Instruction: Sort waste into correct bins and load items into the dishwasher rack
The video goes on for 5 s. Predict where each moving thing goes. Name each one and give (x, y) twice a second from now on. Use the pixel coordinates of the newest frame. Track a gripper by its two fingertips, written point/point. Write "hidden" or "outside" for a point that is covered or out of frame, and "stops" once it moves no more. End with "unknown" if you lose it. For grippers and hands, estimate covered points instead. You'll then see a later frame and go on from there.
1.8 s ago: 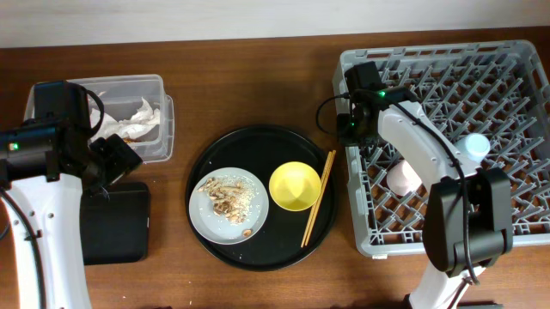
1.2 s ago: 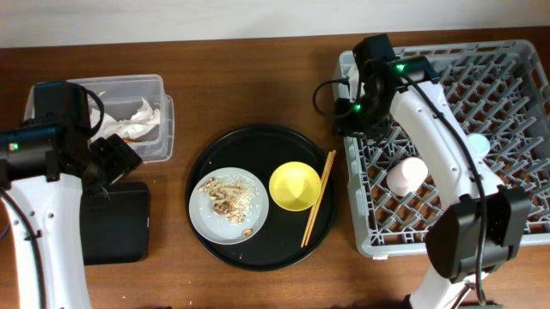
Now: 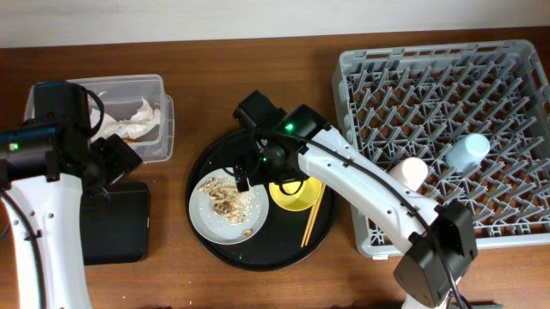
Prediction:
yellow bowl: (295, 186) (295, 186) (295, 186) (298, 187) (358, 147) (398, 109) (401, 90) (414, 97) (419, 111) (425, 116) (433, 118)
grey dishwasher rack: (450, 146) (450, 146) (450, 146) (450, 146) (450, 146) (450, 146) (450, 146) (450, 146) (450, 146) (455, 147) (463, 151)
pink cup: (407, 176) (407, 176) (407, 176) (407, 176) (407, 176) (407, 176) (407, 176) (407, 176) (407, 176) (412, 178) (421, 181)
light blue cup: (467, 152) (467, 152) (467, 152) (467, 152) (467, 152) (467, 152) (467, 152) (467, 152) (467, 152) (472, 153) (480, 156)
robot's right gripper: (243, 184)/(283, 177) (264, 173)/(273, 173) (267, 175)/(280, 176) (278, 185)/(281, 185) (277, 151)/(277, 151) (419, 90)/(419, 90) (397, 80)/(397, 80) (413, 94)/(420, 103) (431, 84)/(440, 88) (424, 111)/(424, 111) (456, 114)/(457, 114)

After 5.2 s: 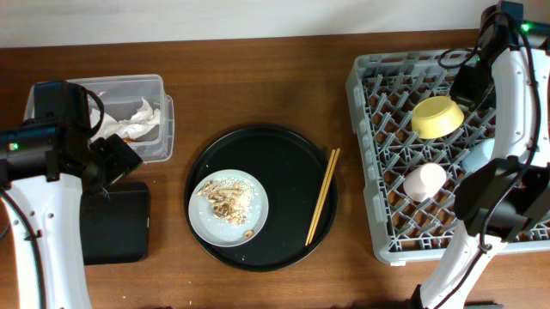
pink cup: (425, 182) (425, 182) (425, 182) (425, 182) (425, 182) (425, 182) (425, 182) (425, 182) (425, 182) (425, 182) (412, 180)
robot's right gripper: (470, 108)/(471, 108) (442, 109)/(442, 109) (463, 122)/(463, 122) (440, 100)/(440, 100) (444, 102)/(445, 102) (442, 107)/(442, 107) (464, 119)/(464, 119) (466, 115)/(466, 115) (445, 89)/(462, 96) (353, 121)/(376, 118) (351, 125)/(357, 124)

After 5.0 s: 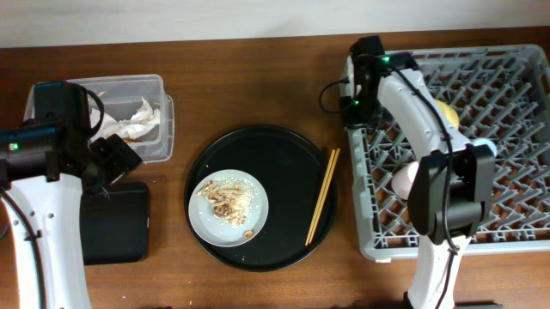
yellow bowl: (432, 124) (417, 124) stops
first wooden chopstick: (324, 196) (321, 196) (321, 196) (321, 196) (319, 195) (317, 194) (317, 194) (314, 193) (311, 184) (367, 110) (352, 126)
second wooden chopstick: (320, 197) (317, 197) (317, 197) (317, 197) (306, 197) (298, 197) stops
grey dishwasher rack: (457, 150) (443, 150) stops
pink cup: (412, 180) (398, 180) hidden (398, 180) stops
light blue cup: (474, 156) (460, 155) (460, 155) (460, 155) (460, 155) (460, 155) (460, 155) (460, 155) (460, 155) hidden hidden
robot's right gripper: (351, 125)/(357, 124) (333, 128)/(351, 126) (307, 133)/(347, 127) (292, 178)/(319, 183) (301, 184)/(317, 188) (299, 190)/(299, 190) (305, 180)/(323, 183) (312, 188)/(322, 189) (314, 170)/(315, 170) (365, 104)/(365, 104) (345, 123)/(358, 123)

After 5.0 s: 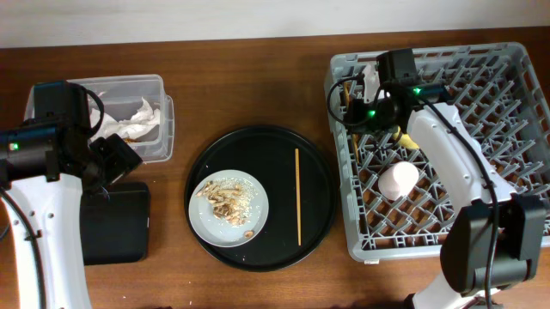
light grey plate: (229, 208) (228, 208) (226, 209) (226, 209) (226, 209) (226, 209) (226, 209) (226, 209) (226, 209) (222, 214) (196, 213)
second wooden chopstick: (298, 197) (305, 184) (312, 170) (330, 164) (357, 161) stops
round black tray: (261, 197) (260, 198) (258, 200) (258, 200) (258, 200) (258, 200) (258, 200) (258, 200) (258, 200) (255, 202) (253, 204)
food scraps: (227, 203) (226, 204) (225, 205) (224, 205) (224, 205) (224, 205) (224, 205) (224, 205) (224, 205) (221, 209) (193, 214)
robot's left gripper: (85, 203)/(127, 166) (85, 203)/(127, 166) (85, 203)/(127, 166) (85, 203)/(127, 166) (85, 203)/(127, 166) (85, 203)/(127, 166) (163, 188)/(203, 160) (249, 200)/(288, 200) (252, 198)/(271, 196) (258, 209)/(268, 207) (252, 212)/(252, 212)
robot's right gripper: (345, 123)/(358, 123) (292, 172)/(309, 171) (302, 184)/(303, 184) (364, 93)/(364, 93) (347, 110)/(381, 111) (514, 138)/outside stops

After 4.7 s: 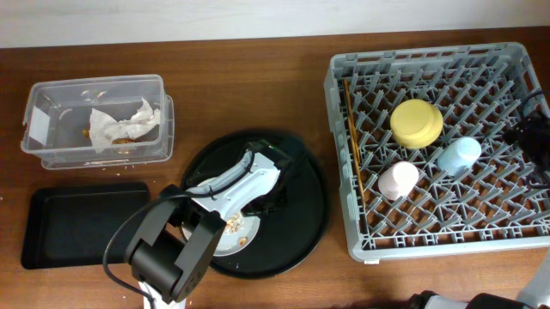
light grey plate: (220, 217) (180, 210) (140, 203) (101, 197) (95, 203) (94, 203) (130, 203) (190, 203) (251, 203) stops
food scraps: (219, 212) (175, 216) (131, 219) (88, 223) (95, 233) stops
robot's left gripper: (259, 211)/(259, 211) (250, 204)/(250, 204) (160, 167)/(160, 167) (108, 161)/(108, 161) (79, 174)/(79, 174) (71, 175)/(71, 175) (154, 184)/(154, 184) (270, 198)/(270, 198) (201, 171)/(228, 165) (79, 210)/(122, 173) (79, 210)/(122, 173)
robot's right gripper: (512, 138)/outside (512, 138)/outside (512, 138)/outside (512, 138)/outside (512, 138)/outside (512, 138)/outside (512, 138)/outside (512, 138)/outside (512, 138)/outside (403, 146)/(437, 165) (264, 187)/(301, 175)

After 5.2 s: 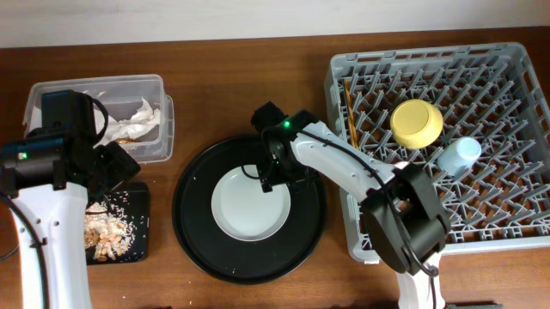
light grey plate: (251, 203) (270, 173) (316, 100) (347, 101) (346, 97) (345, 99) (356, 94) (372, 85) (369, 90) (366, 92) (362, 89)
robot's right gripper: (270, 187)/(300, 180) (283, 191)/(291, 189) (357, 102)/(359, 102) (361, 83)/(406, 89) (343, 114)/(375, 140) (352, 132)/(360, 139) (405, 105)/(405, 105) (404, 97)/(404, 97) (402, 103)/(403, 103) (393, 91)/(442, 110) (410, 83)/(410, 83)

